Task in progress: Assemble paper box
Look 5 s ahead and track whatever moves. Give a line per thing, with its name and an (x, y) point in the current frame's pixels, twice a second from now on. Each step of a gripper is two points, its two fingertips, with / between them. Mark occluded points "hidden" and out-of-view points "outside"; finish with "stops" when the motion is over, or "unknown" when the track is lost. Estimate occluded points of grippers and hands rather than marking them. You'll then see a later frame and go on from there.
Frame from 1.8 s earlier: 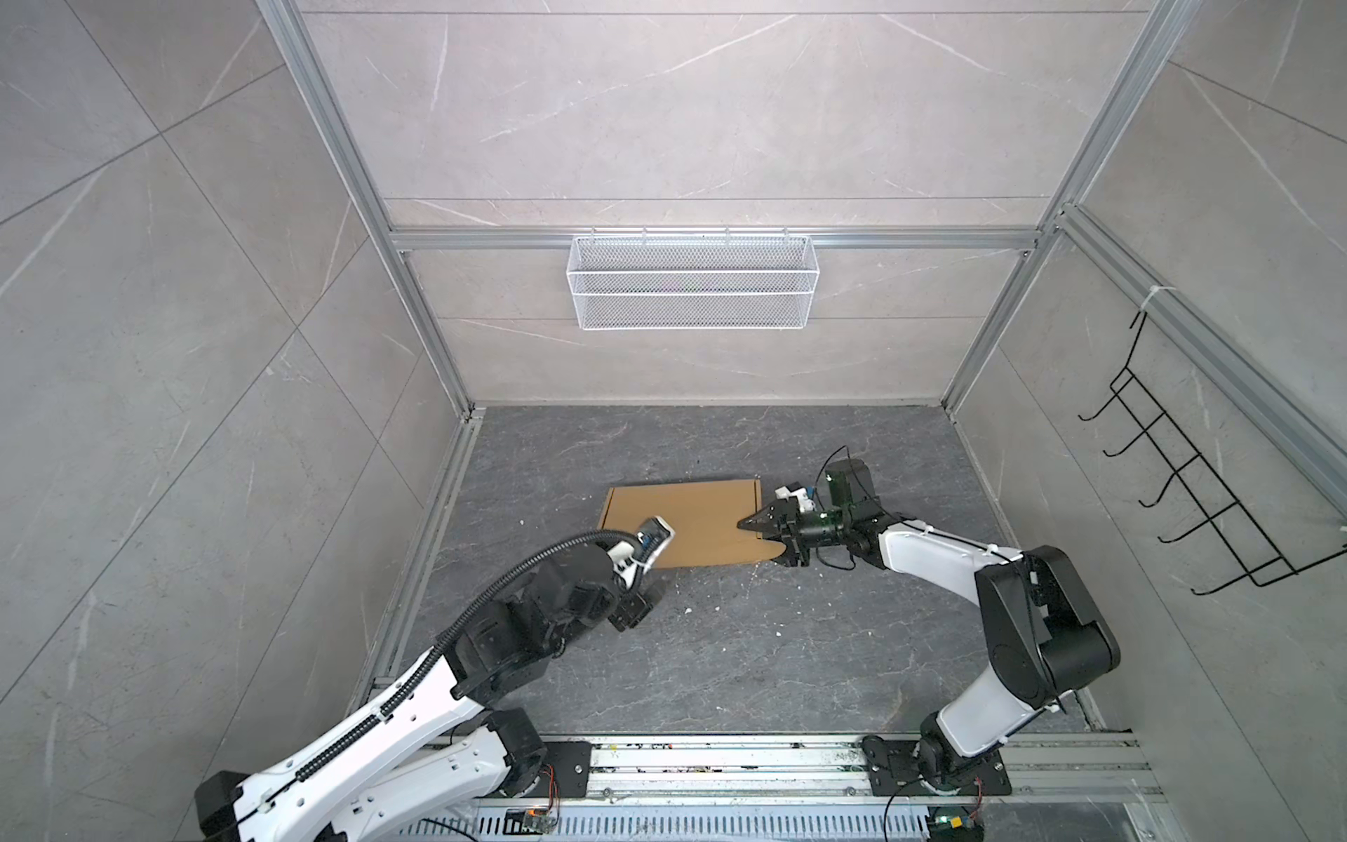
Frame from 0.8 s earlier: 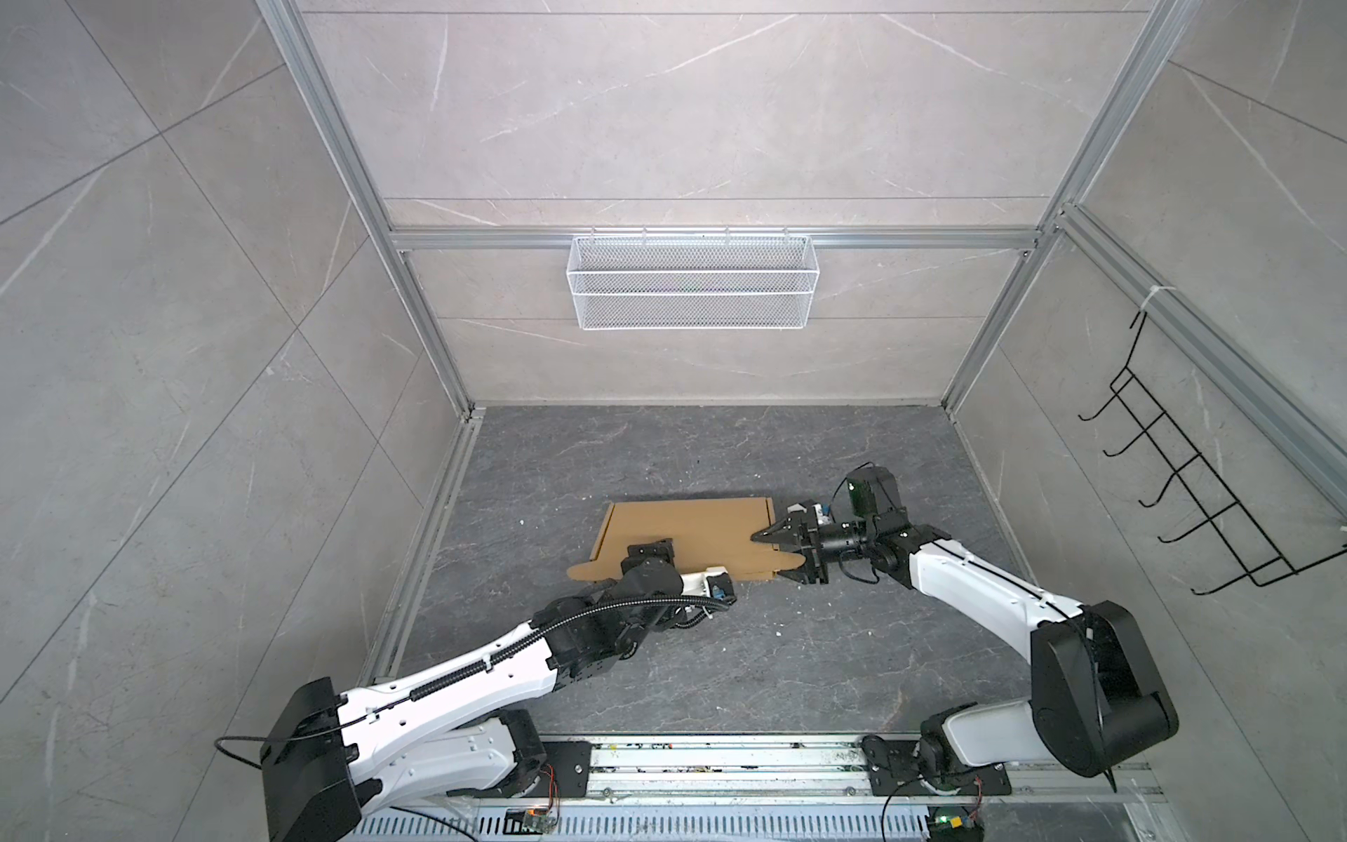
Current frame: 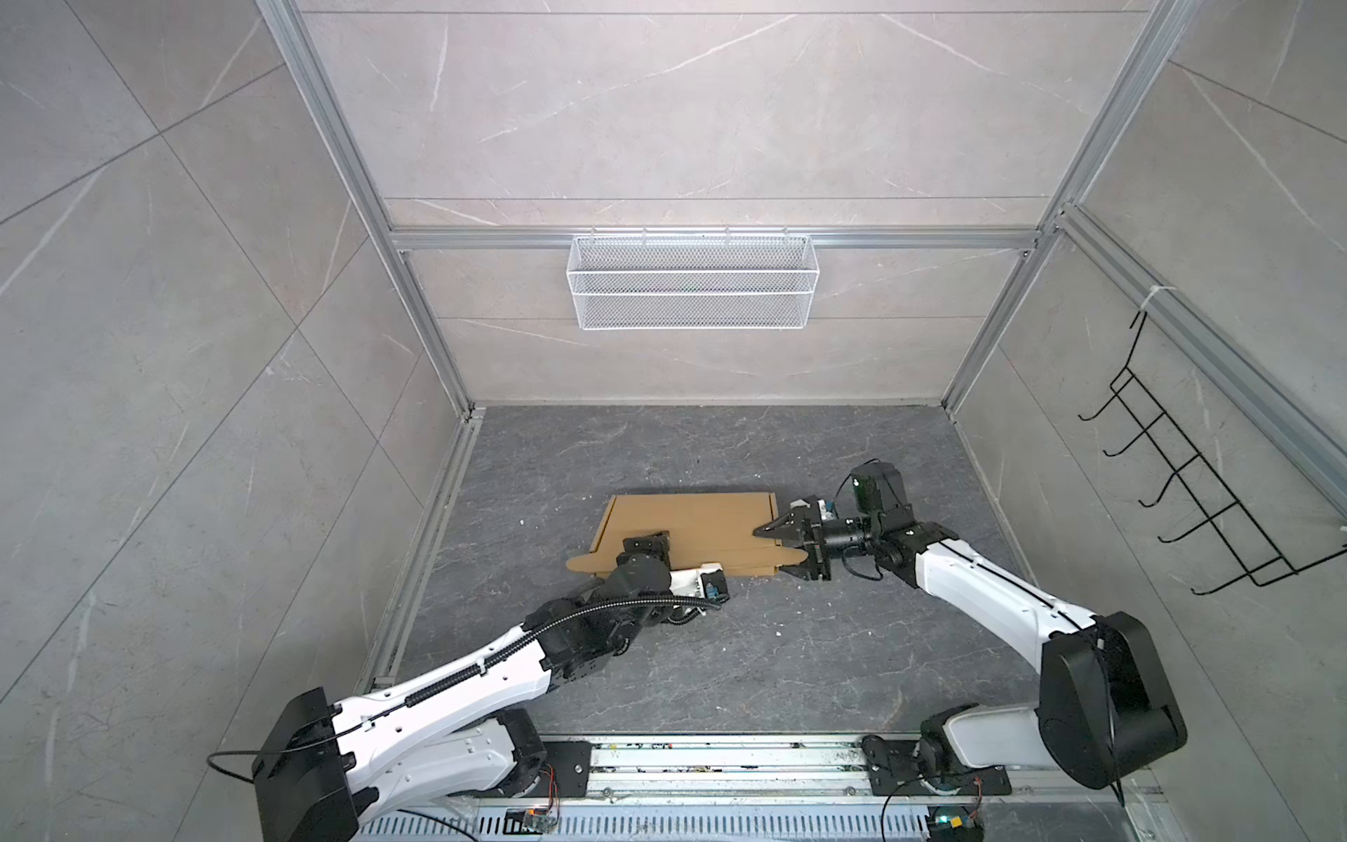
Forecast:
brown cardboard box: (688, 537) (688, 537) (682, 542) (681, 553) stops
robot's left gripper: (663, 531)/(674, 578) (663, 531)/(672, 568) (660, 546)/(666, 574) (649, 554)/(656, 583) (656, 558)/(664, 587) (665, 559)/(673, 586) (671, 553)/(678, 579) stops
robot's right gripper: (754, 535)/(761, 561) (755, 538)/(761, 564) (751, 536)/(759, 568) (756, 525)/(765, 566) (796, 506)/(808, 535) (808, 542)/(821, 553) (765, 554)/(782, 561) (758, 536)/(772, 542) (760, 530)/(767, 533) stops

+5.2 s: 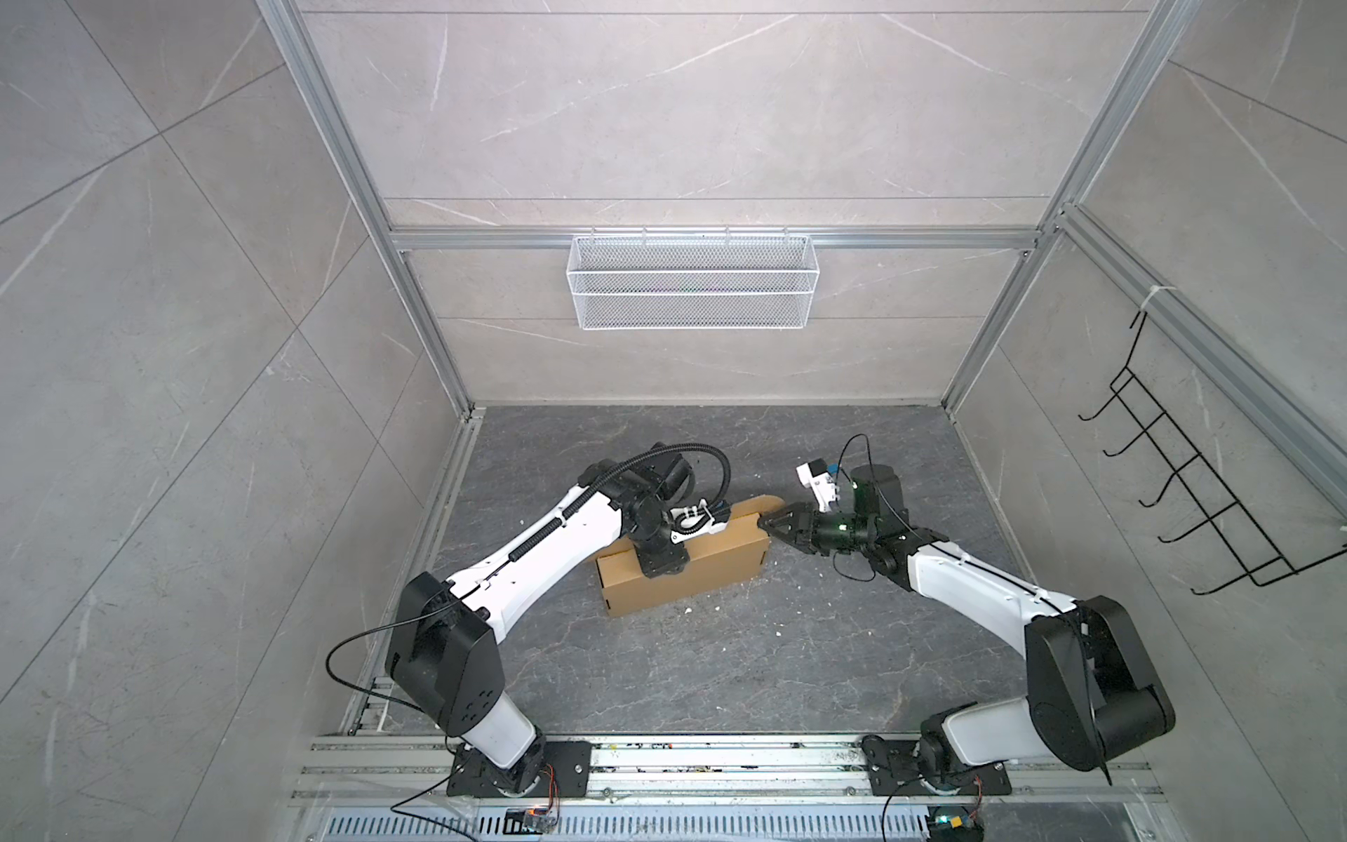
robot's right gripper: (758, 525)/(765, 530) (773, 516)/(788, 521) (793, 518)/(816, 502) (773, 517)/(790, 501) (782, 506)/(799, 486) (774, 511)/(785, 494) (779, 509)/(782, 505) stops

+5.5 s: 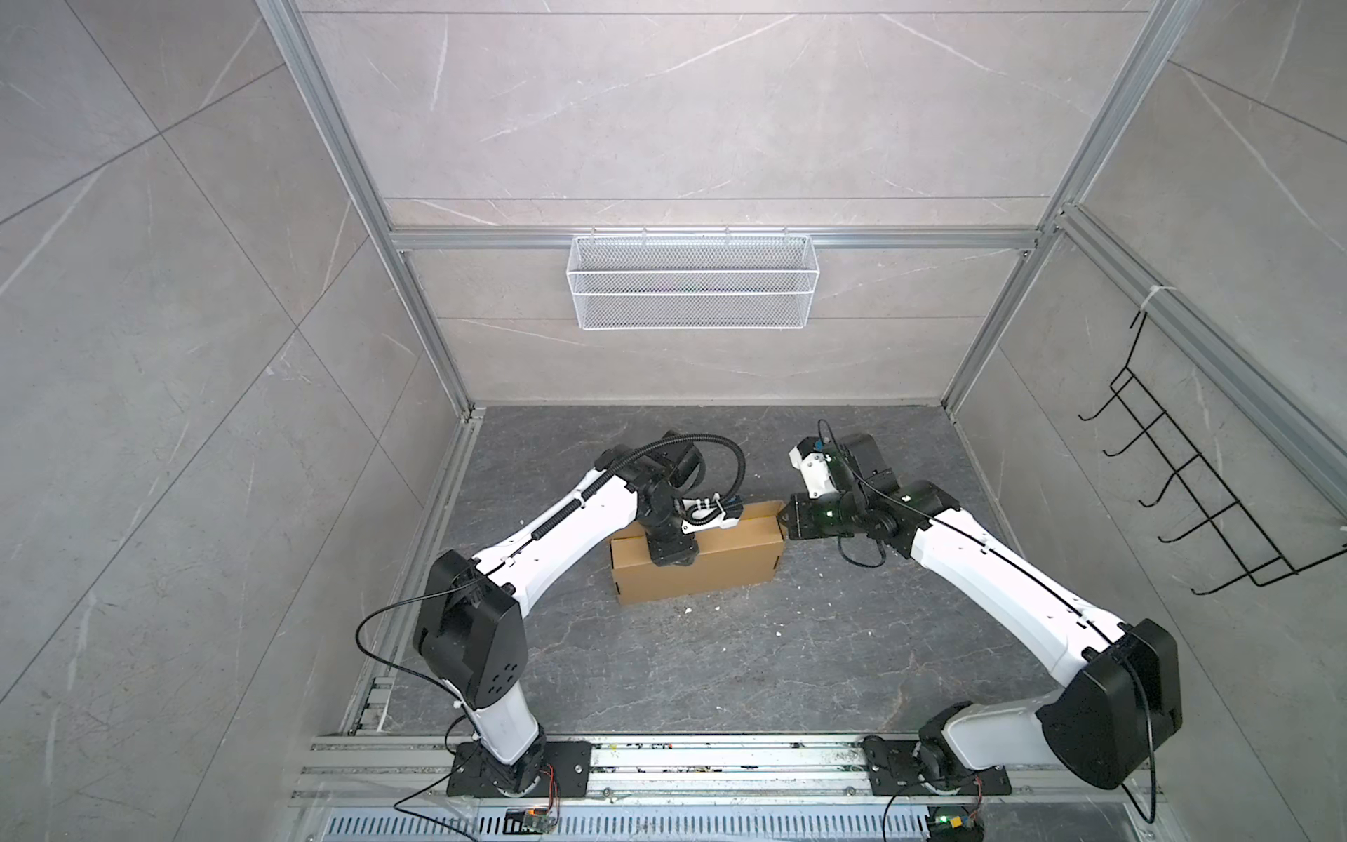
robot's left gripper: (680, 537)/(686, 562) (680, 538)/(686, 562) (680, 538)/(686, 562) (680, 538)/(687, 562) (679, 535)/(686, 562) (673, 525)/(684, 561) (669, 514)/(682, 555) (627, 484)/(655, 513) (564, 537)/(603, 529) (583, 559)/(611, 540) (600, 553)/(620, 541)

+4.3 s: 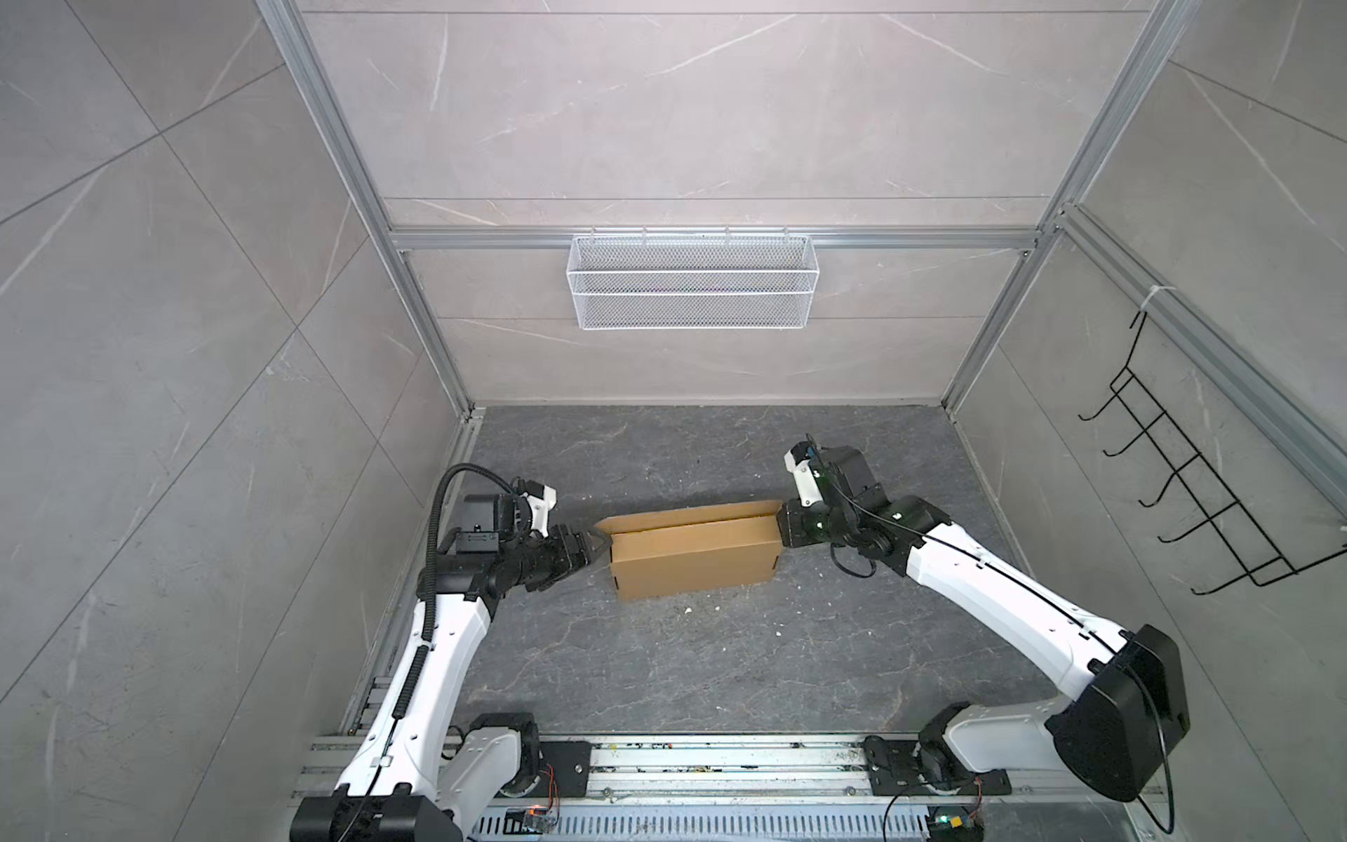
robot's left gripper: (579, 559)/(609, 540) (592, 554)/(615, 539) (609, 550)/(623, 543) (607, 543)/(620, 538) (582, 555)/(607, 547) (572, 527)/(602, 527) (586, 522)/(606, 525) (597, 523)/(607, 525) (608, 526)/(615, 527) stops

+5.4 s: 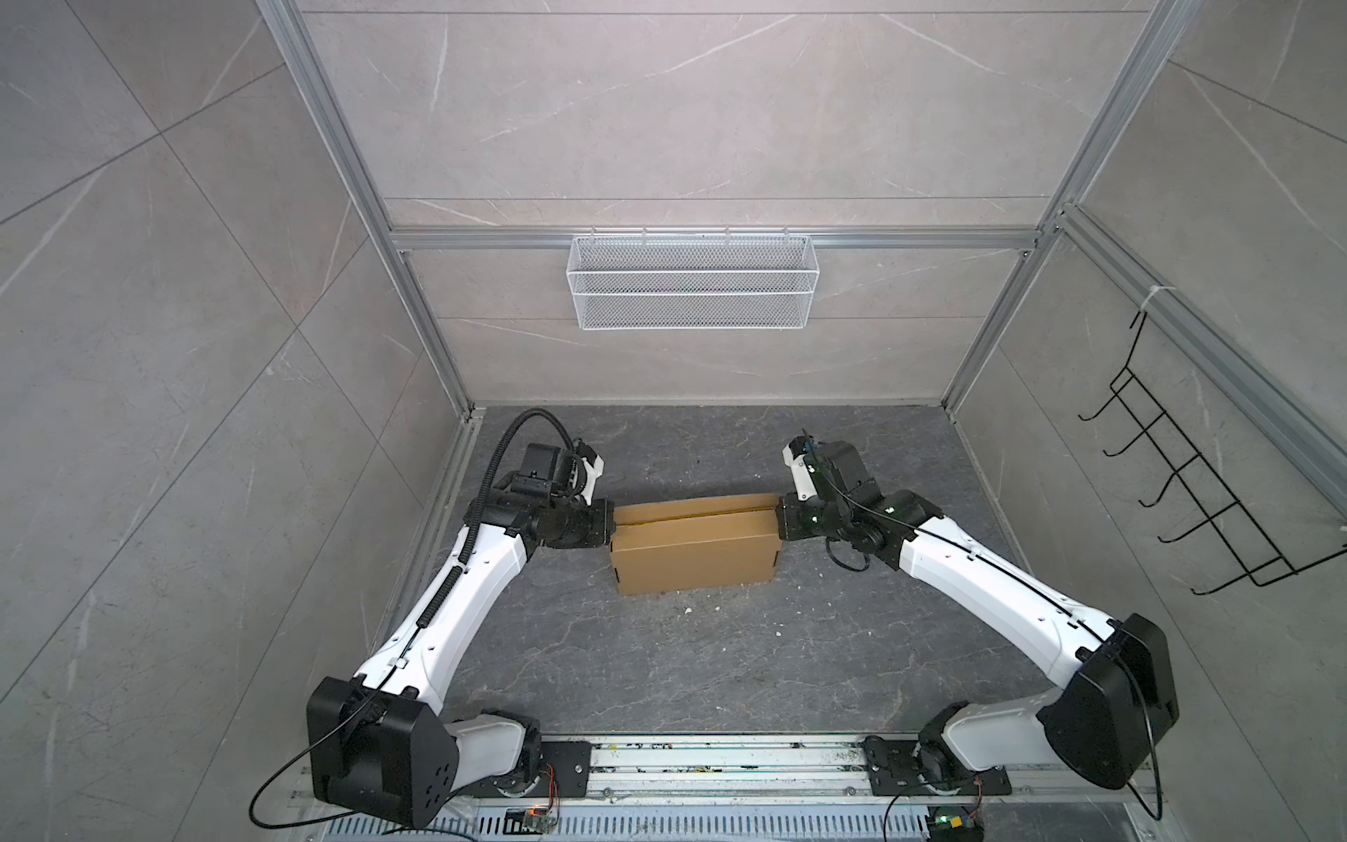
robot's left gripper: (613, 528)/(614, 528) (611, 530)/(612, 530) (597, 536)/(612, 534) (597, 519)/(613, 518) (584, 528)/(613, 529) (593, 521)/(606, 522) (603, 524)/(607, 524) stops

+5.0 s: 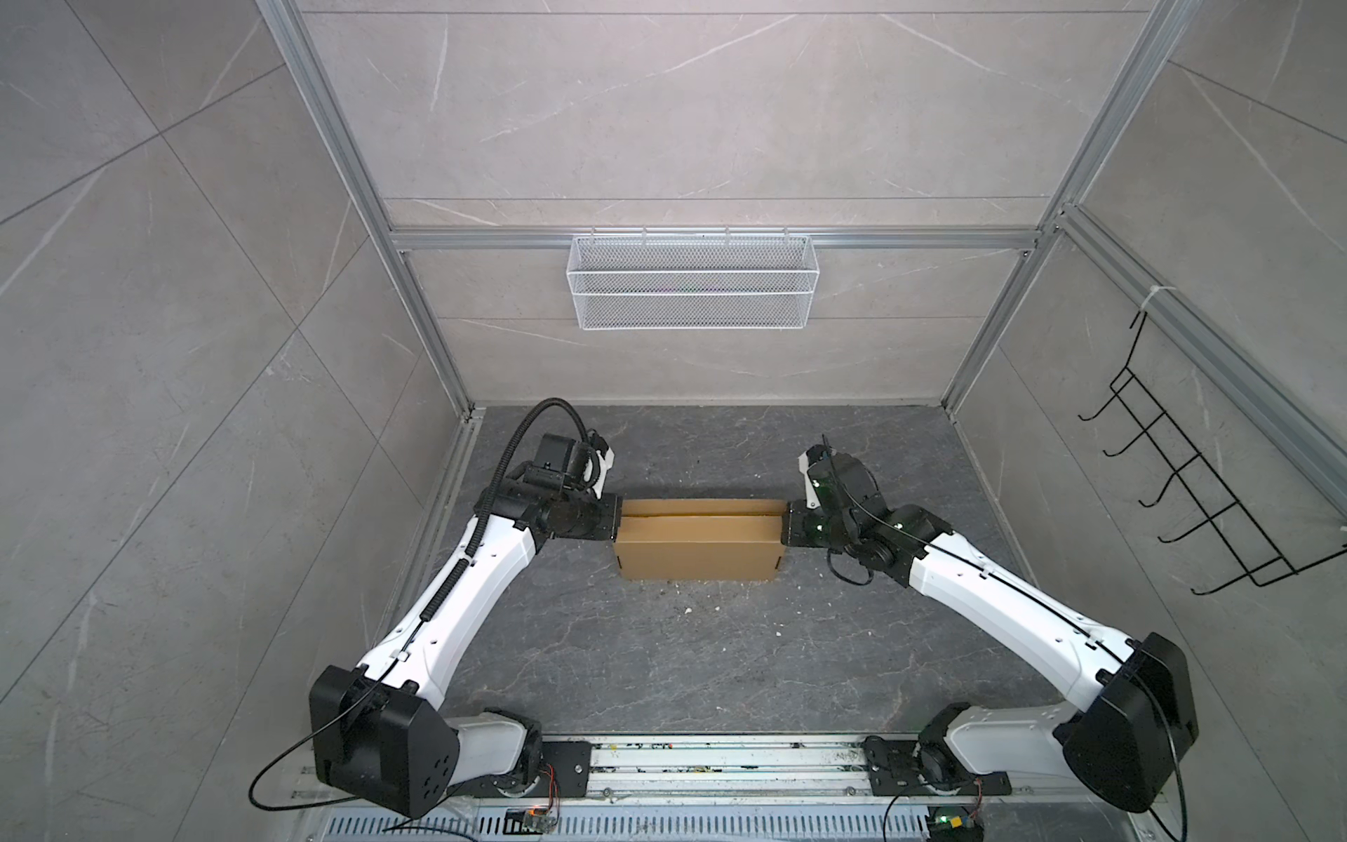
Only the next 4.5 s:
robot's right gripper: (785, 519)/(787, 519) (785, 519)/(787, 519) (785, 519)/(787, 519) (785, 519)/(787, 519) (786, 521)/(788, 521) (784, 523)/(786, 523) (776, 526)/(785, 526) (780, 543)/(803, 543) (795, 509)/(812, 509) (789, 512)/(799, 511)

